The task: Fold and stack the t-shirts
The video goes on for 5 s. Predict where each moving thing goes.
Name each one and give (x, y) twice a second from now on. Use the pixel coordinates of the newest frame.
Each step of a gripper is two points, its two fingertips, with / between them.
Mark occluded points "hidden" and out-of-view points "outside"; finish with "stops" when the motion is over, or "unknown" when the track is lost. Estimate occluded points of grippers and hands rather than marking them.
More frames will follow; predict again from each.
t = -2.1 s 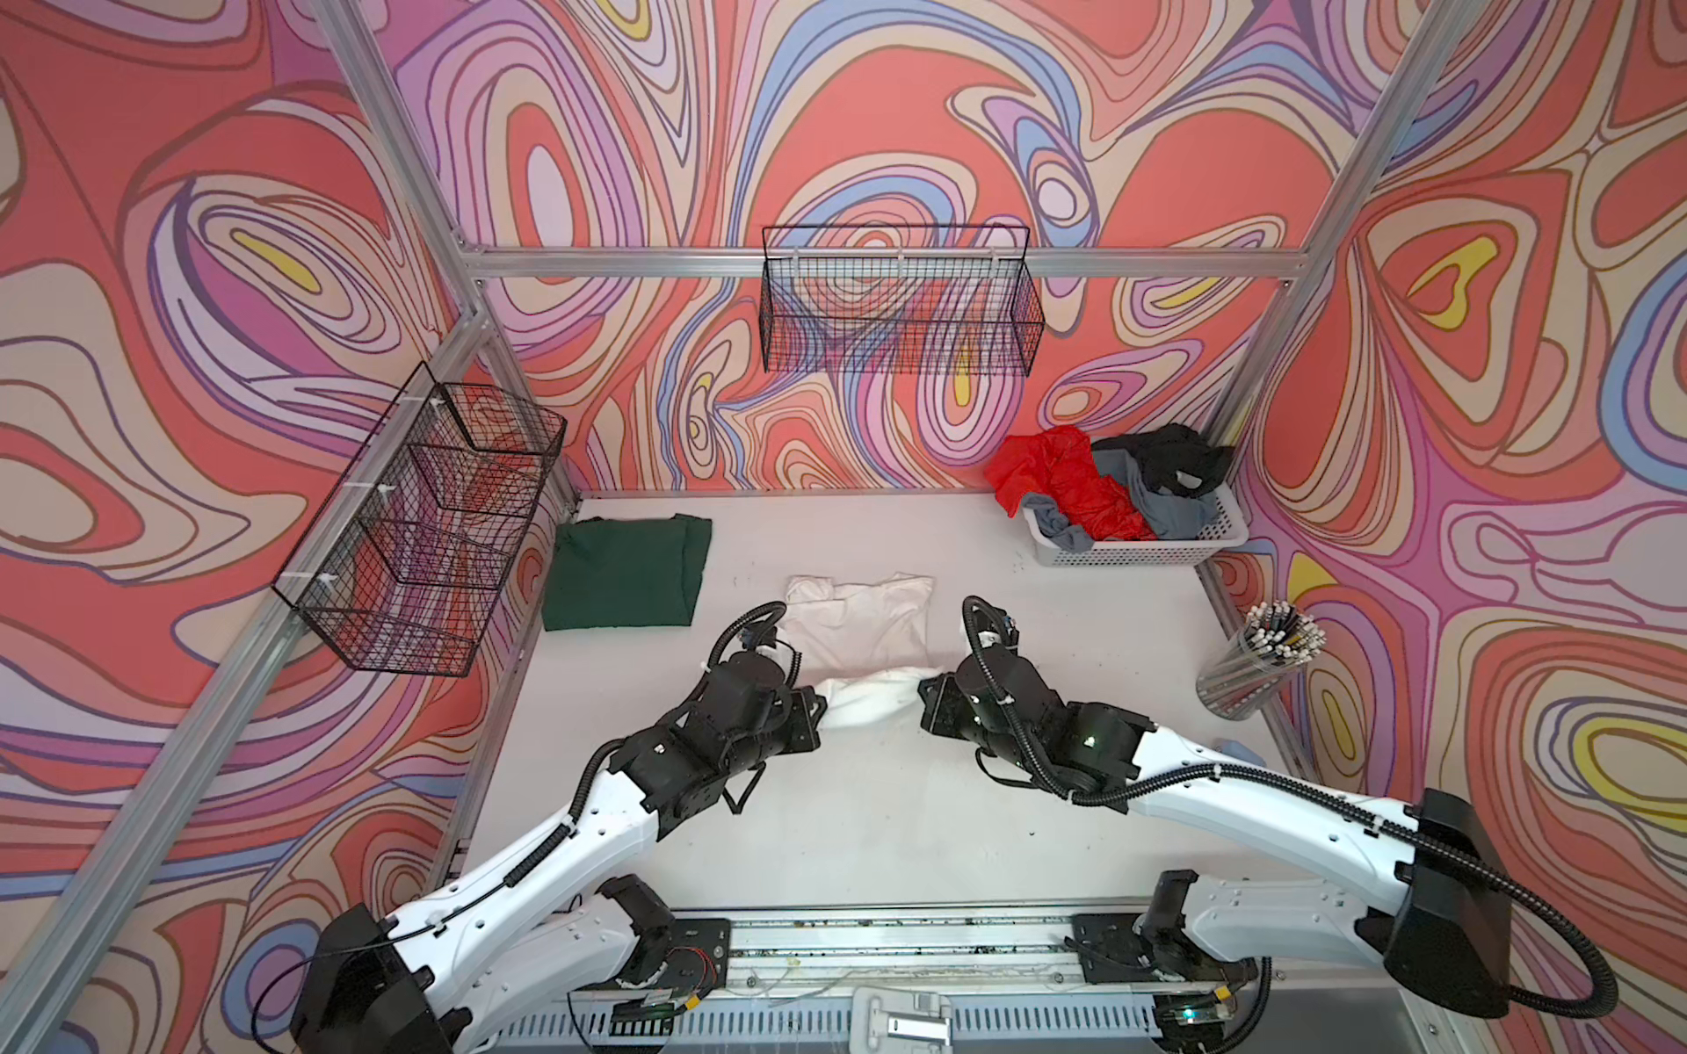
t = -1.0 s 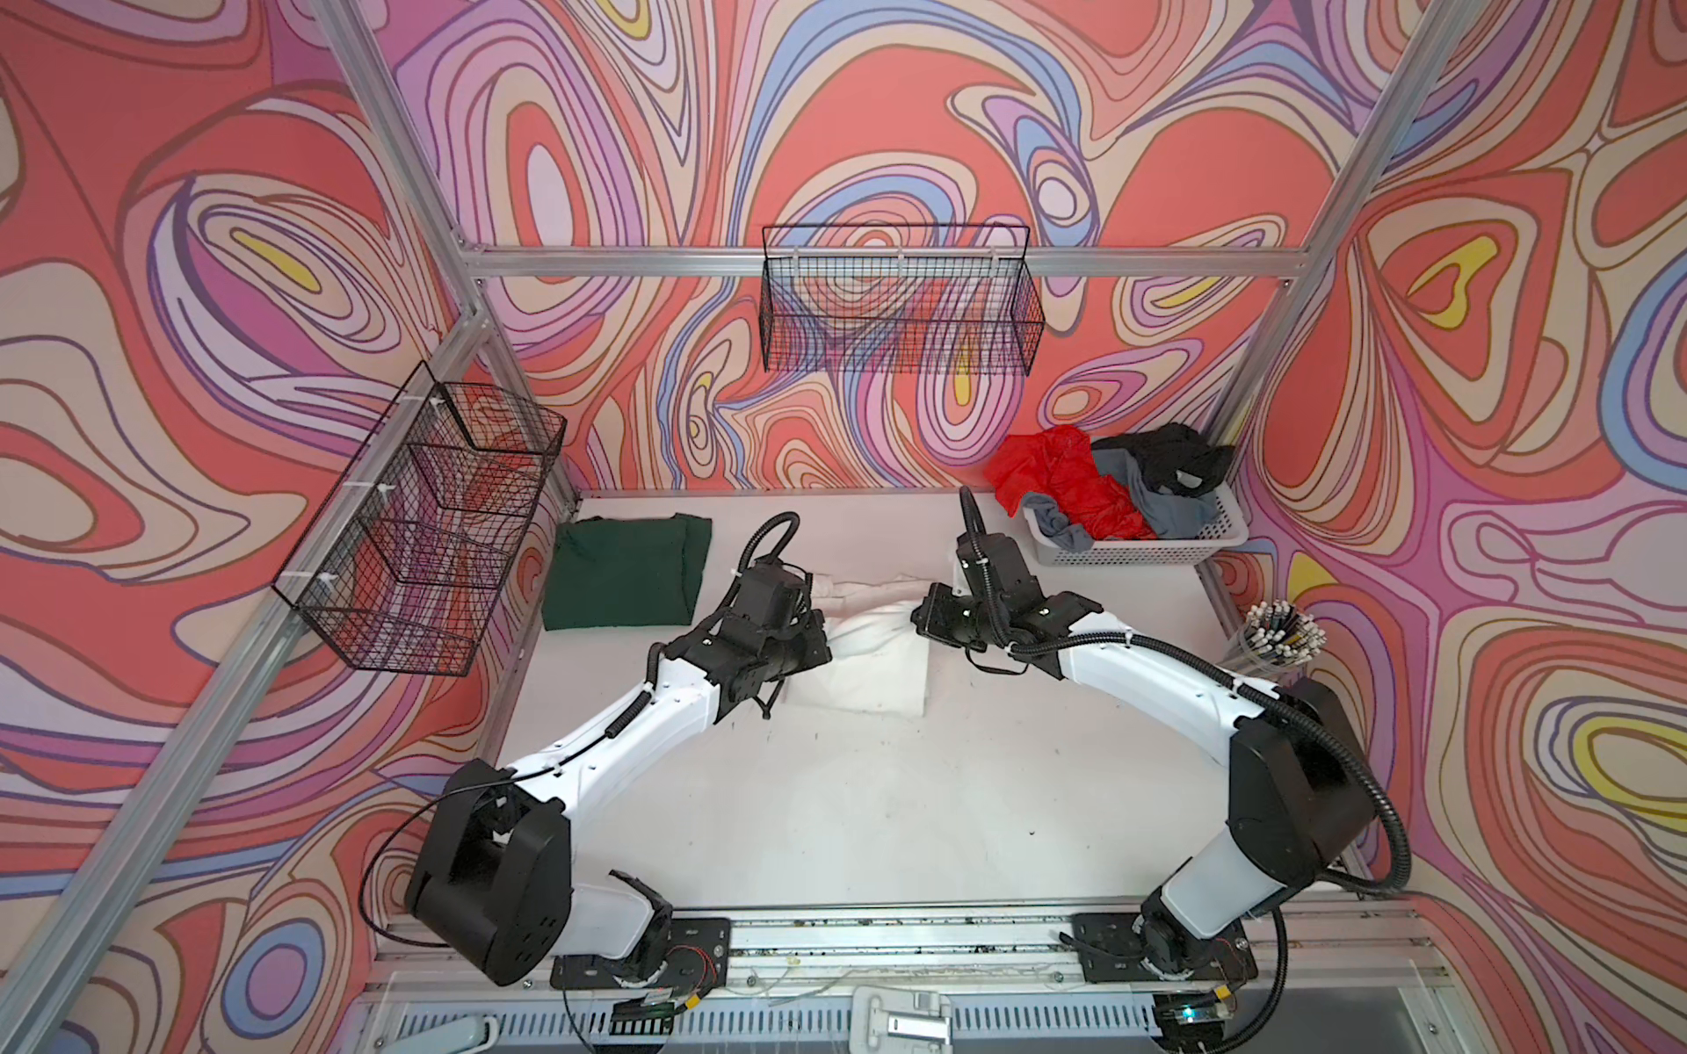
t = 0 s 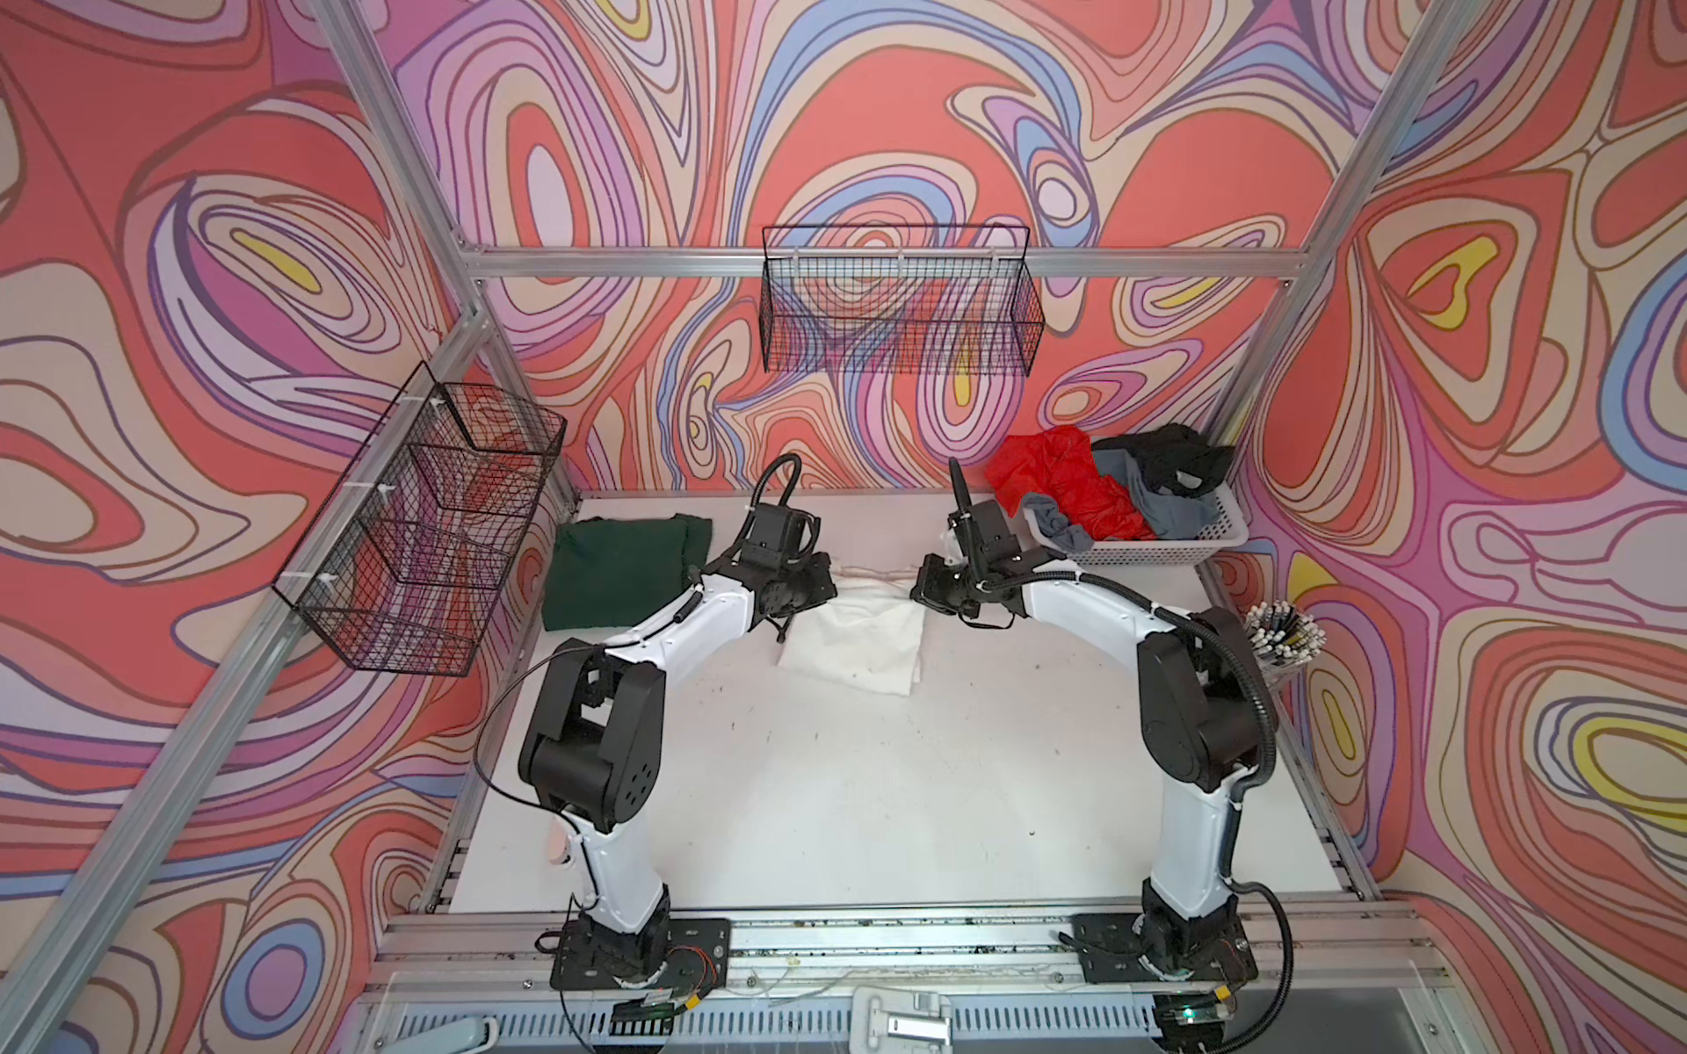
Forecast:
white t-shirt: (857, 635) (857, 632) (857, 629) (857, 624) (860, 624) (861, 619) (862, 614) (843, 603) (817, 592) (787, 583) (750, 572)
robot's left gripper: (827, 585)/(827, 585) (795, 572)/(850, 559) (771, 597)/(828, 587) (771, 633)/(824, 620) (792, 630)/(821, 622) (813, 617)/(814, 616) (809, 608)/(811, 608) (795, 587)/(796, 586) (772, 561)/(773, 561) (751, 534)/(753, 534) (733, 516)/(735, 517)
robot's right gripper: (914, 593)/(914, 593) (920, 575)/(947, 587) (915, 609)/(949, 622) (912, 605)/(943, 615) (923, 602)/(948, 612) (918, 596)/(945, 607) (939, 585)/(970, 600) (955, 613)/(997, 633) (965, 618)/(1011, 638) (970, 632)/(1016, 652) (971, 631)/(1016, 650)

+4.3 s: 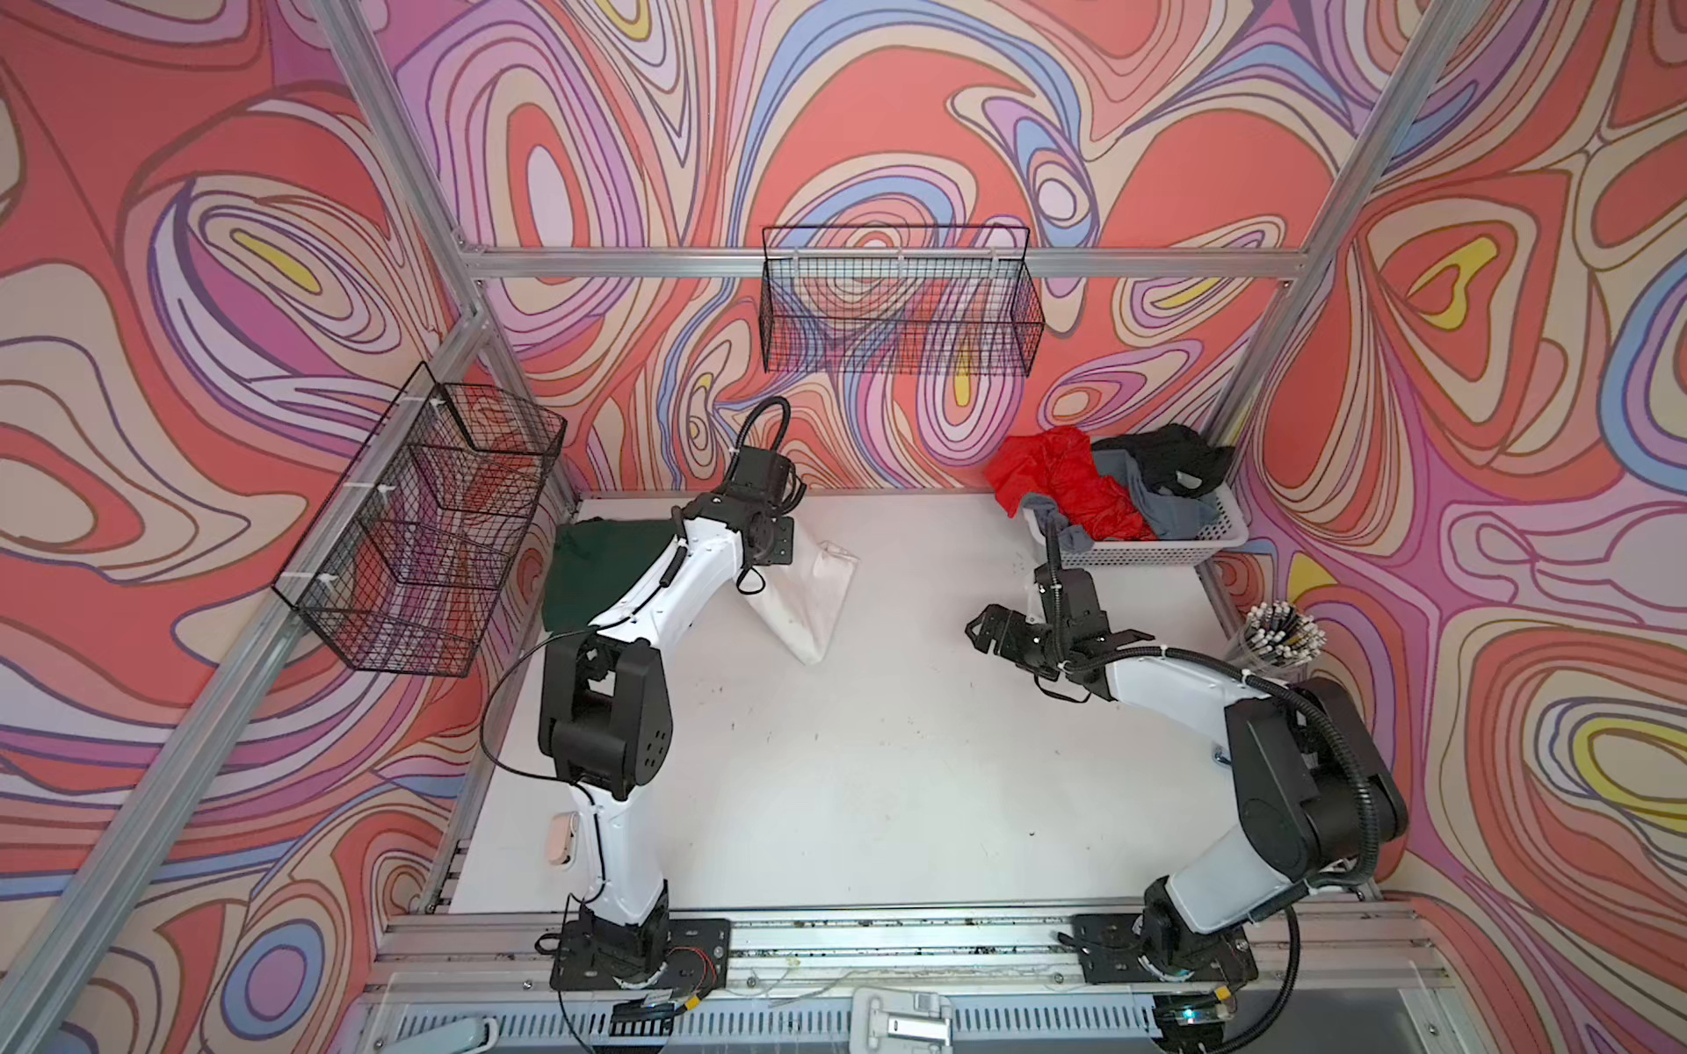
white t-shirt: (801, 588) (764, 576) (728, 565) (691, 553) (673, 552) (654, 554) (634, 565) stops
robot's left gripper: (761, 544)/(763, 544) (738, 529)/(739, 529) (708, 499)/(710, 500) (669, 486)/(671, 486) (627, 483)/(628, 484) (600, 507)/(602, 508) (546, 503)/(594, 517) (566, 535)/(627, 550) (649, 542)/(712, 546) (659, 602)/(724, 599) (628, 632)/(698, 622)
robot's right gripper: (968, 628)/(1013, 648) (971, 632)/(1017, 651) (970, 631)/(1016, 650) (970, 633)/(1016, 652) (970, 639)/(1015, 658) (968, 644)/(1013, 663) (967, 645)/(1012, 664) (967, 643)/(1013, 663) (984, 626)/(1033, 643) (1069, 606)/(1130, 627) (1088, 612)/(1151, 635)

